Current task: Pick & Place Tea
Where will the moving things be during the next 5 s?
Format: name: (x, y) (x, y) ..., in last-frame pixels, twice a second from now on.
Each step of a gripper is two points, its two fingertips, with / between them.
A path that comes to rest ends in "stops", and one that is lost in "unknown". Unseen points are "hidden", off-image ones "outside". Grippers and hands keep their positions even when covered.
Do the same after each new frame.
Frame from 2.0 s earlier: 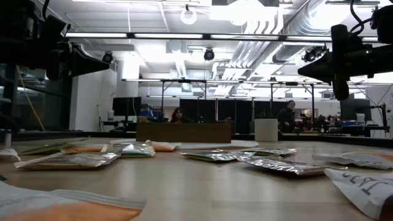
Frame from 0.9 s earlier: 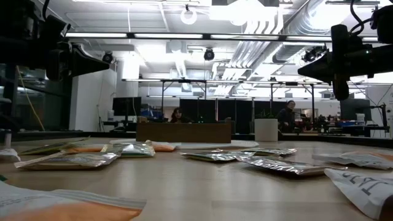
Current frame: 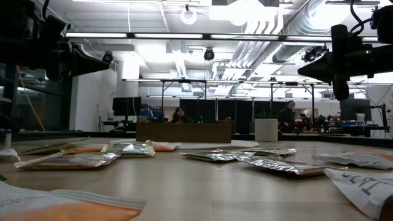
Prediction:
robot's right gripper: (299, 72)/(299, 73) (299, 72)/(299, 73) (299, 69)/(299, 70) (300, 27)/(300, 29) (270, 49)/(270, 54) (246, 53)/(244, 59) (261, 108)/(261, 111) (281, 130)/(291, 141) (277, 150)/(293, 160) (282, 161)/(294, 166) (295, 166)/(295, 166)

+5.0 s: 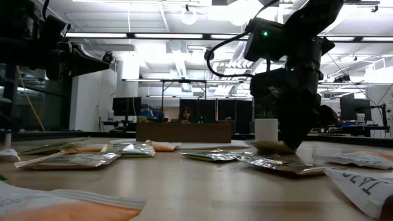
green and yellow tea packet: (270, 147) (269, 149) (250, 126) (232, 103) (219, 85) (213, 89) (214, 111) (214, 117) (214, 121) (213, 124) (213, 127)
robot's right gripper: (295, 166)/(295, 166) (288, 152)/(288, 153) (273, 128)/(273, 128) (242, 86)/(242, 86) (228, 71)/(228, 71) (221, 78)/(221, 78) (219, 100)/(219, 100) (221, 107)/(221, 107) (222, 110)/(222, 110) (223, 102)/(224, 100) (237, 93)/(244, 99)

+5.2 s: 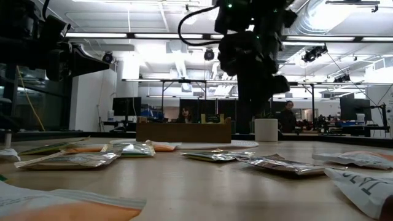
green and yellow tea packet: (216, 156) (216, 156) (216, 156) (216, 156) (215, 156) (211, 156) (208, 155) (204, 150) (207, 119) (211, 90) (213, 100)
robot's right gripper: (240, 108)/(250, 116) (245, 117)/(259, 133) (227, 133)/(248, 150) (223, 144)/(248, 162) (224, 148)/(248, 164) (230, 162)/(244, 170) (238, 167)/(238, 167) (227, 145)/(227, 145) (221, 93)/(221, 93) (222, 71)/(222, 71) (223, 81)/(223, 81)

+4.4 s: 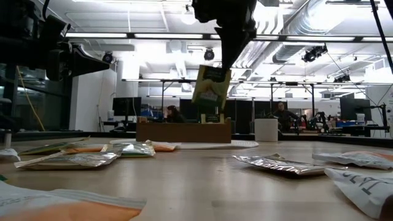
green and yellow tea packet: (211, 88) (212, 98) (214, 108) (214, 118) (213, 127) stops
robot's right gripper: (225, 72)/(225, 72) (222, 79)/(222, 79) (221, 95)/(221, 95) (223, 105)/(223, 105) (222, 106)/(222, 105) (214, 97)/(217, 96) (177, 68)/(187, 81) (159, 89)/(179, 109) (133, 116)/(158, 137) (129, 126)/(155, 146) (126, 125)/(151, 146)

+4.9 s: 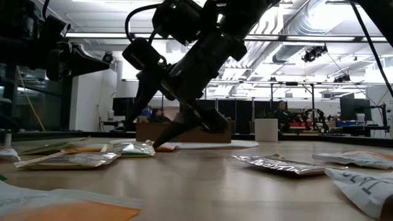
green and yellow tea packet: (128, 150) (128, 150) (128, 150) (124, 146) (139, 114) (177, 97) (196, 89) (206, 84) (212, 97) (213, 113) (213, 121)
robot's right gripper: (125, 124)/(151, 145) (120, 129)/(145, 150) (137, 143)/(144, 148) (140, 142)/(140, 142) (145, 94)/(145, 94) (179, 74)/(179, 74) (202, 74)/(202, 74) (214, 69)/(214, 69) (218, 83)/(218, 83) (217, 103)/(217, 103) (218, 107)/(218, 108)

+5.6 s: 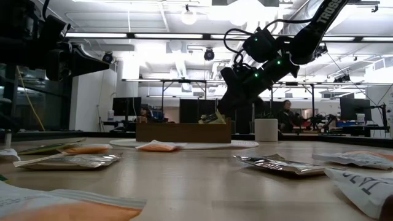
green and yellow tea packet: (52, 147) (52, 147) (52, 147) (52, 147) (52, 147) (52, 147) (51, 147) (51, 147) (49, 148) (54, 144) (68, 131)
robot's right gripper: (217, 108)/(222, 112) (202, 81)/(208, 86) (154, 73)/(164, 90) (87, 94)/(104, 114) (74, 113)/(96, 133) (70, 117)/(93, 137) (65, 122)/(88, 143) (69, 129)/(87, 144) (78, 136)/(80, 138) (80, 131)/(80, 131) (91, 103)/(91, 103)

